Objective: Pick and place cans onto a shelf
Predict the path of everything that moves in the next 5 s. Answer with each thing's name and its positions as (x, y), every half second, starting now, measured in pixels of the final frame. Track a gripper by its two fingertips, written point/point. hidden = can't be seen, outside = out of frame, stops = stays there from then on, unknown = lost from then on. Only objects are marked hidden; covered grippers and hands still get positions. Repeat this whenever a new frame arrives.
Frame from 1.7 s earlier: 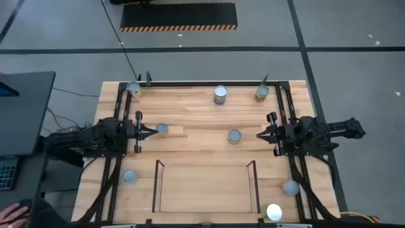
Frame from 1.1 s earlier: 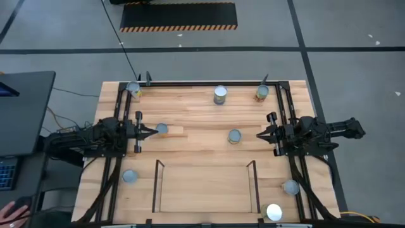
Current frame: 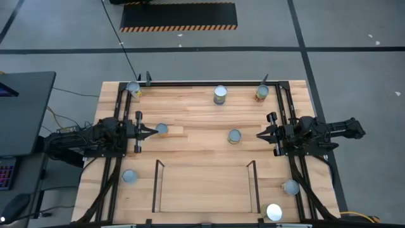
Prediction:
robot's right gripper: (256, 136)/(255, 135) (256, 136)/(255, 135) (256, 136)/(255, 135) (259, 133)/(259, 132) (266, 126)/(266, 125) (260, 152)/(258, 148) (273, 193)/(266, 180) (284, 221)/(279, 205) (285, 217)/(279, 200) (280, 221)/(272, 203) (279, 221)/(269, 200)

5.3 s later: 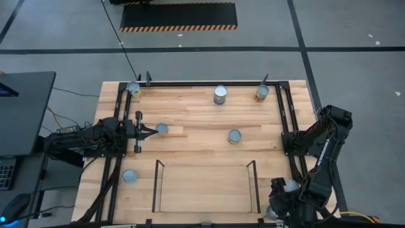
large pale green can: (271, 212) (277, 214) (283, 216) (289, 218) (257, 198) (224, 177) (233, 174) hidden hidden hidden (239, 177)
robot's right gripper: (277, 218)/(270, 197) (278, 223)/(269, 203) (277, 219)/(270, 203) (298, 224)/(286, 207) (266, 214)/(252, 197) (234, 183)/(225, 169) (239, 180)/(230, 167) (242, 179)/(233, 165) (245, 181)/(236, 167) (245, 184)/(236, 169) (237, 154)/(234, 136)

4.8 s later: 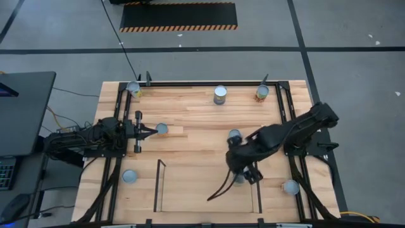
large blue can: (220, 95) (220, 95) (220, 95) (220, 95) (220, 95) (218, 96) (215, 107) (206, 140) (201, 172) (190, 201) (208, 201)
robot's right gripper: (240, 174)/(232, 158) (226, 121)/(232, 104) (212, 90)/(225, 81) (212, 87)/(226, 84) (214, 90)/(228, 89) (214, 92)/(225, 92) (207, 101)/(220, 98) (204, 139)/(215, 134) (198, 169)/(210, 164) (187, 197)/(200, 193) (218, 212)/(233, 209)

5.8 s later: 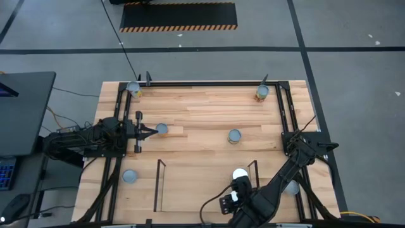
robot's right gripper: (230, 199)/(245, 195) (233, 199)/(249, 194) (232, 200)/(249, 194) (227, 200)/(243, 193) (214, 207)/(229, 201) (221, 204)/(236, 196) (230, 204)/(245, 197) (226, 208)/(242, 201) stops

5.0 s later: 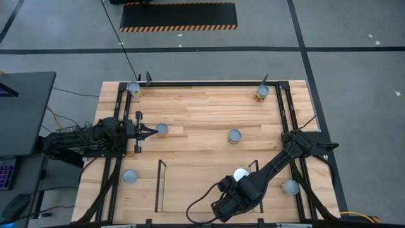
robot's right gripper: (225, 210)/(240, 203) (224, 175)/(238, 166) (222, 131)/(233, 120) (226, 137)/(238, 127) (227, 139)/(238, 131) (226, 141)/(235, 134) (214, 159)/(223, 150) (214, 176)/(223, 166) (215, 178)/(224, 168) (213, 181)/(223, 169) (213, 176)/(223, 164)

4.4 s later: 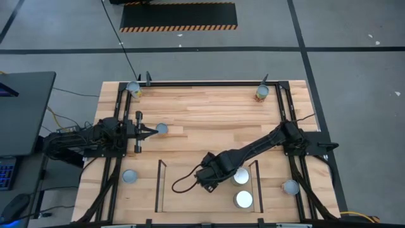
can with white and red label: (290, 187) (290, 187) (290, 187) (290, 187) (290, 187) (290, 187) (290, 187) (290, 187) hidden hidden (257, 145)
robot's right gripper: (213, 180)/(223, 169) (213, 179)/(223, 167) (218, 160)/(225, 145) (253, 149)/(260, 134) (274, 152)/(280, 141) (275, 166)/(278, 153) (287, 187)/(290, 169) (288, 194)/(288, 176) (291, 194)/(292, 176) (293, 187)/(292, 174) (266, 154)/(268, 140)

